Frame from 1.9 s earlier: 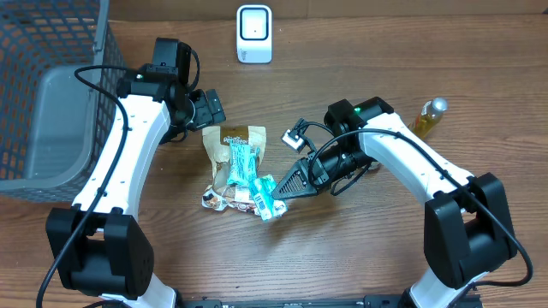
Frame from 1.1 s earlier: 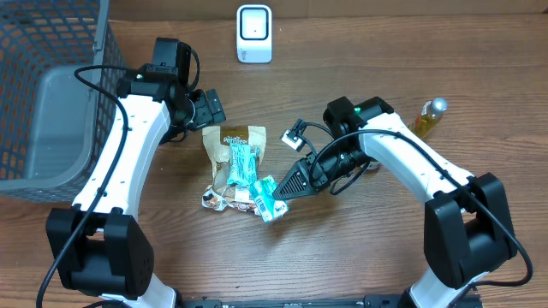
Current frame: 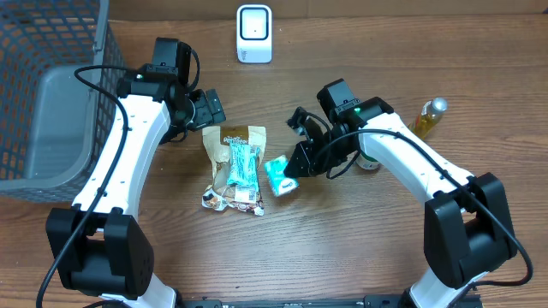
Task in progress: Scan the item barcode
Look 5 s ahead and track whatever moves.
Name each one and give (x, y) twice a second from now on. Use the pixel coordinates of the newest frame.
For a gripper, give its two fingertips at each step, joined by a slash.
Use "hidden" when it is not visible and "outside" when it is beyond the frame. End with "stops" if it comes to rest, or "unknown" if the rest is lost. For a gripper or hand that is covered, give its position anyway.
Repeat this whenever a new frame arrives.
small teal tissue pack: (281, 175) (297, 162) (299, 160) (302, 145) (305, 69) (304, 57) (307, 86) (308, 86) (308, 86) (306, 82) (299, 61)
robot's right gripper: (288, 174)/(288, 174) (305, 160)/(305, 160) (306, 159)/(306, 159) (305, 155)/(305, 155) (314, 56)/(314, 56) outside (295, 37)/(299, 36) (322, 60)/(332, 62) (313, 75)/(322, 80) (312, 86)/(319, 91) (305, 39)/(305, 39)

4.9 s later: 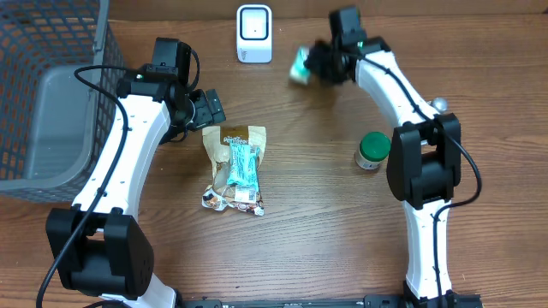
small teal tissue pack: (302, 65) (288, 46) (273, 26) (287, 37) (334, 130) (346, 151) (348, 151) (348, 151) hidden hidden (348, 151)
jar with green lid: (372, 151) (372, 151) (372, 151) hidden (372, 151) (373, 153) (382, 154) hidden (386, 155) (386, 155) hidden
robot's right gripper: (309, 60)/(309, 60) (260, 10)/(260, 10) (273, 20)/(273, 20) (310, 57)/(310, 57) (338, 129)/(339, 129) (356, 149)/(362, 148) (355, 138)/(363, 138) (267, 139)/(279, 141) (241, 173)/(257, 173) (253, 172)/(253, 172) (285, 145)/(291, 145)

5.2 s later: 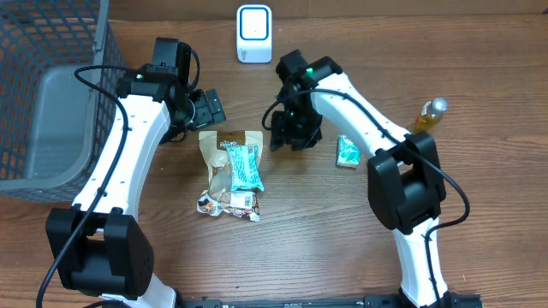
long teal snack packet: (244, 168) (244, 168) (246, 166) (266, 153) (278, 149) stops
robot's right gripper: (272, 149)/(290, 150) (243, 169)/(262, 166) (254, 171)/(255, 171) (276, 147)/(276, 147) (282, 143)/(287, 143) (279, 156)/(287, 157) (278, 159)/(286, 160) (270, 122)/(279, 124) (284, 146)/(289, 147) (276, 146)/(280, 147) (268, 165)/(272, 165)

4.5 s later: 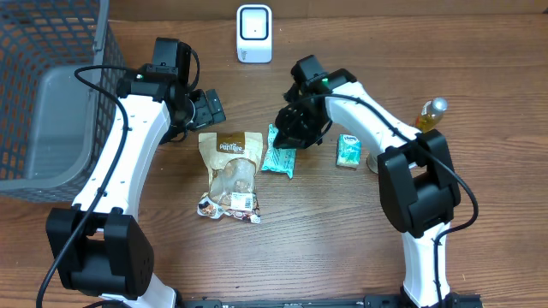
robot's left gripper: (177, 132)/(217, 116) (177, 132)/(217, 116) (177, 132)/(217, 116) (177, 132)/(217, 116) (178, 131)/(217, 115) (196, 118)/(218, 108) (256, 150)/(272, 147) (262, 159)/(277, 157) stops
robot's right gripper: (276, 146)/(280, 147) (268, 165)/(272, 165) (274, 145)/(280, 146) (322, 91)/(359, 99) (348, 85)/(386, 94) stops

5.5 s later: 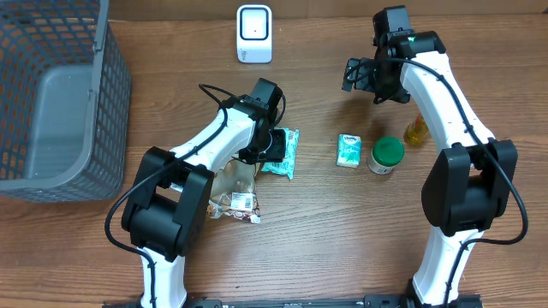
long teal snack packet: (281, 151) (278, 124) (274, 97) (262, 50) (247, 4) hidden hidden (229, 6) (232, 15) (231, 22) (234, 22)
robot's left gripper: (267, 159)/(280, 159) (272, 158)/(274, 158) (263, 130)/(265, 130) (250, 52)/(252, 52) outside outside (217, 4)/(218, 4) (220, 7)/(221, 8) (225, 13)/(225, 14) (224, 27)/(225, 27) (230, 30)/(231, 31)

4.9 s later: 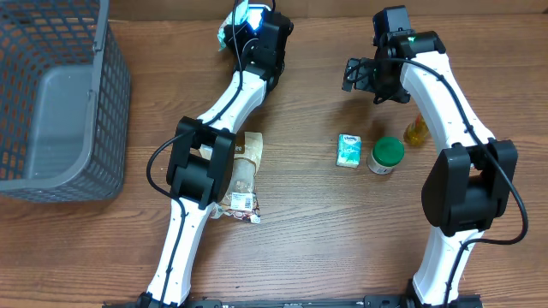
long teal snack packet: (234, 23) (236, 20) (276, 112) (293, 149) (320, 175) (338, 181) stops
robot's left gripper: (229, 30)/(230, 30) (225, 39)/(226, 40) (269, 114)/(270, 114) (286, 149)/(286, 149) (312, 176)/(313, 176) (328, 188)/(341, 189) (316, 193)/(345, 199) (312, 180)/(340, 185) (316, 174)/(318, 175) (328, 184)/(328, 184) (315, 165)/(315, 165)

